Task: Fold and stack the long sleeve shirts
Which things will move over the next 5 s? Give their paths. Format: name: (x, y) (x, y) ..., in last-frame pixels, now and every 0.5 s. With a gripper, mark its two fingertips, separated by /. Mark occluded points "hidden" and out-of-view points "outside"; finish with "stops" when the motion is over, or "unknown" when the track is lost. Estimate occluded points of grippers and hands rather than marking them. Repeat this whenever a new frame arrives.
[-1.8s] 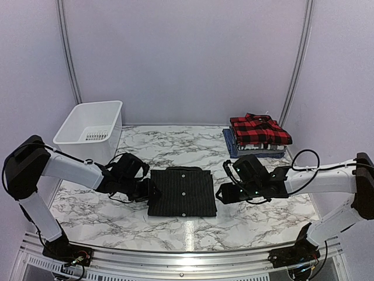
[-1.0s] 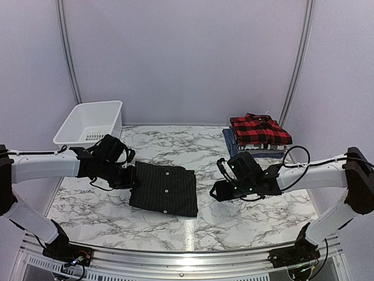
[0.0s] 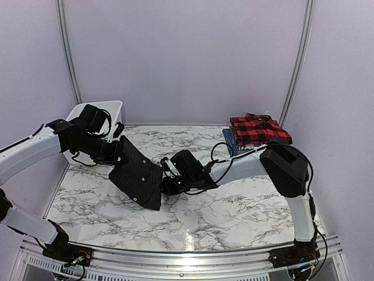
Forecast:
dark pinstriped shirt: (137, 174) (131, 161) (131, 162) (157, 169) (184, 176) (185, 176) (185, 176) (185, 176) (185, 176) (182, 189) (182, 193)
robot's left gripper: (127, 161)/(127, 161) (134, 145)/(134, 145) (134, 147)/(134, 147) (177, 150)/(183, 150) (187, 148)/(205, 147) (145, 179)/(154, 178) (147, 189)/(152, 188) (153, 192)/(157, 191) (159, 187)/(159, 187) (154, 199)/(154, 199) (140, 192)/(147, 191)
robot's right gripper: (160, 191)/(162, 190) (136, 187)/(138, 186) (146, 190)/(149, 190) (197, 162)/(204, 163) (220, 169)/(231, 170) (208, 180)/(218, 179) (211, 191)/(221, 189) (212, 193)/(221, 191) (213, 194)/(214, 194) (211, 205)/(211, 205) (209, 196)/(217, 194)

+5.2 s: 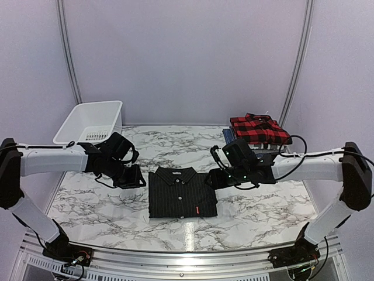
dark pinstriped shirt: (182, 193) (182, 193) (182, 192) (185, 191) (188, 190) (189, 190) (189, 190) (178, 193) (159, 198) (140, 201) (139, 201)
robot's left gripper: (140, 186)/(145, 185) (158, 174)/(158, 174) (158, 176)/(158, 176) (157, 174)/(157, 174) (155, 179)/(156, 179) (159, 151)/(166, 150) (180, 180)/(187, 179) (176, 187)/(183, 186) (146, 196)/(153, 196) (126, 198)/(134, 197) (131, 180)/(140, 179)
robot's right gripper: (206, 181)/(214, 179) (203, 176)/(211, 175) (204, 173)/(204, 173) (209, 164)/(209, 164) (215, 177)/(215, 177) (216, 159)/(229, 159) (223, 154)/(236, 154) (220, 153)/(231, 152) (223, 155)/(233, 154) (225, 156)/(234, 154) (232, 155)/(234, 155)

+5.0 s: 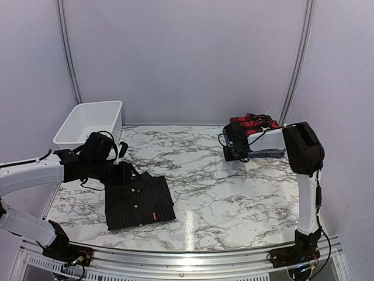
stack of folded shirts with red plaid shirt: (257, 136) (257, 139) (244, 150) (227, 160) (222, 164) stops
robot's left gripper: (131, 179)/(140, 178) (131, 168)/(141, 166) (130, 167)/(140, 165) (128, 170)/(138, 168) (128, 172)/(138, 170) (114, 183)/(125, 180) (103, 195)/(109, 192) (105, 200)/(109, 199) (103, 202)/(111, 198) (107, 205)/(114, 202) (115, 204)/(115, 204)
robot's right gripper: (233, 155)/(234, 155) (235, 160)/(235, 160) (222, 175)/(222, 175) (198, 188)/(198, 188) (190, 189)/(190, 189) (176, 191)/(185, 189) (161, 187)/(170, 184) (161, 193)/(170, 189) (160, 195)/(170, 192) (156, 198)/(164, 195) (157, 196)/(157, 196)

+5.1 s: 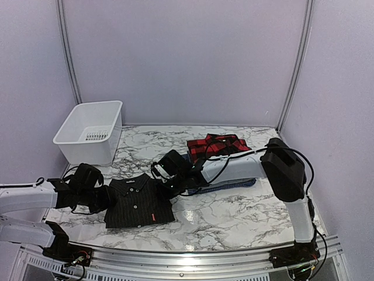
dark pinstriped shirt: (139, 201) (139, 189) (146, 165) (184, 135) (220, 139) (227, 143) (227, 147) (226, 150) stops
robot's left gripper: (116, 202)/(116, 202) (122, 178)/(122, 178) (125, 151)/(125, 151) (165, 125)/(165, 125) (204, 133)/(204, 133) (206, 139)/(206, 139) (200, 147)/(203, 145) (189, 141)/(194, 139) (206, 142)/(207, 141) (197, 150)/(203, 149) (138, 129)/(158, 119)
robot's right gripper: (158, 196)/(158, 196) (158, 189)/(158, 189) (158, 160)/(158, 160) (204, 120)/(204, 120) (243, 127)/(243, 127) (247, 132)/(247, 132) (248, 137)/(253, 136) (241, 135)/(252, 133) (237, 155)/(249, 154) (230, 151)/(247, 150) (183, 151)/(205, 144)

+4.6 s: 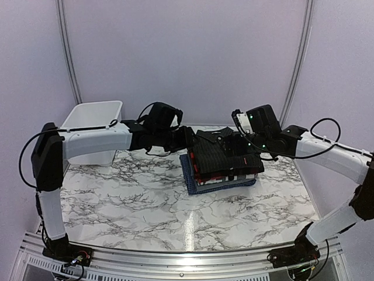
dark pinstriped shirt: (226, 153) (226, 152) (226, 152) (226, 152) (229, 152) (237, 150) (259, 151) (273, 153) (279, 154) stops
stack of folded shirts with red plaid shirt: (222, 165) (222, 165) (222, 165) (222, 165) (226, 164) (233, 162) (255, 162) (267, 164) (273, 166) stops
robot's left gripper: (187, 144)/(198, 140) (126, 130)/(146, 120) (112, 133)/(132, 123) (115, 137)/(135, 128) (115, 137)/(135, 128) (116, 137)/(136, 128) (116, 138)/(136, 128) (119, 140)/(139, 131) (122, 143)/(142, 133) (123, 142)/(143, 133) (121, 140)/(142, 135)
robot's right gripper: (220, 146)/(239, 144) (168, 158)/(189, 149) (146, 176)/(166, 168) (156, 172)/(176, 167) (165, 171)/(185, 167) (176, 166)/(196, 165) (201, 162)/(220, 163) (216, 163)/(235, 165) (221, 164)/(240, 165) (215, 156)/(235, 156) (219, 126)/(241, 125)

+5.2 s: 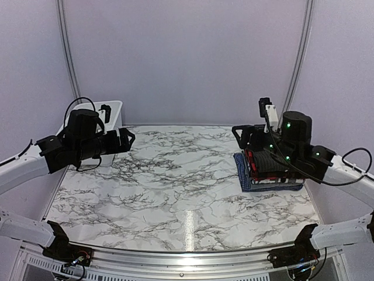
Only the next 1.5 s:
robot's left gripper: (113, 140)/(134, 137) (102, 144)/(123, 141) stops
robot's right gripper: (233, 129)/(254, 127) (245, 136)/(265, 134) stops

